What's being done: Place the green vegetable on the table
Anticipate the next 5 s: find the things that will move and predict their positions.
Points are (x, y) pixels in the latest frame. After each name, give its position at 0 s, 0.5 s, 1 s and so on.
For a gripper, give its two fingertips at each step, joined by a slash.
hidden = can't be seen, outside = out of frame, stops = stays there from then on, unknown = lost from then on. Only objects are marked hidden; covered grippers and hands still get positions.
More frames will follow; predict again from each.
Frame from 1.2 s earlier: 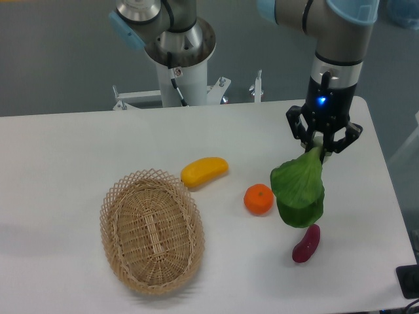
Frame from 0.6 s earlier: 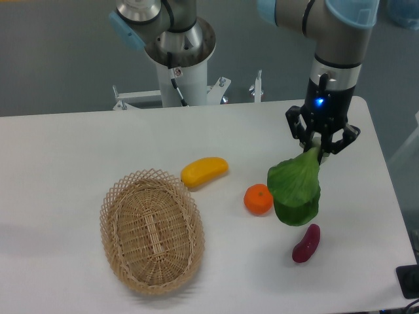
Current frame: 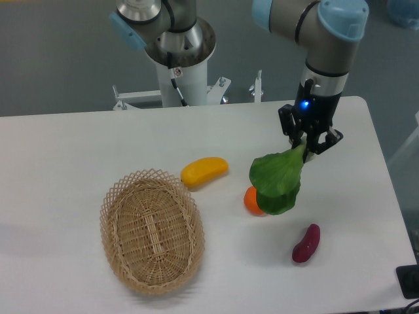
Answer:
green leafy bok choy: (278, 178) (287, 166) (291, 164) (294, 166) (298, 169) stops
gripper: (302, 159)/(293, 154) (309, 152)/(303, 146) (323, 157)/(319, 151) (318, 157)/(314, 152) (327, 163)/(310, 140) (340, 163)/(320, 140) (351, 179)/(320, 159) (353, 171)/(310, 162) (361, 152)/(316, 138) (367, 134)/(329, 111) (359, 140)/(322, 117)

